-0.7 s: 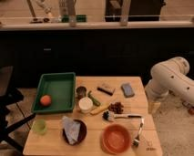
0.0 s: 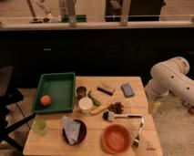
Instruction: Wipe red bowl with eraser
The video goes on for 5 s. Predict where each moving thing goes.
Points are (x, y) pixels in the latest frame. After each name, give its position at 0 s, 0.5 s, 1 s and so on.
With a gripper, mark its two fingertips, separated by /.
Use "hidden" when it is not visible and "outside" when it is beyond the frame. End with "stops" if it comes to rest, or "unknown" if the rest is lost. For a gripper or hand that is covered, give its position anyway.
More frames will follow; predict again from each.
robot's right gripper: (151, 113)/(145, 91) (151, 113)/(145, 91) (151, 113)/(145, 91) (151, 113)/(145, 91) (150, 113)/(145, 91) (146, 113)/(143, 92) (140, 114)/(139, 93) (136, 114)/(137, 93) (132, 114)/(134, 94) (126, 113)/(129, 94) (123, 113)/(126, 95)

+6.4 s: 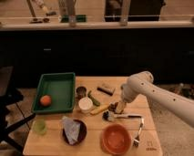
robot's right gripper: (117, 111)/(123, 95) (117, 110)/(122, 95) (117, 109)/(122, 93) (117, 106)/(122, 90) (117, 102)/(121, 86) (117, 100)/(119, 84) (114, 99)/(116, 82) (111, 96)/(113, 80) (109, 94)/(111, 78) stops

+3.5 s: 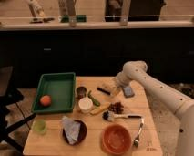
robot's right gripper: (111, 96)/(113, 80) (109, 94)/(111, 78) (109, 93)/(112, 78) (110, 93)/(112, 78) (109, 92)/(112, 78) (110, 92)/(113, 77) (109, 90)/(112, 77) (110, 90)/(112, 75) (109, 91)/(112, 76) stops

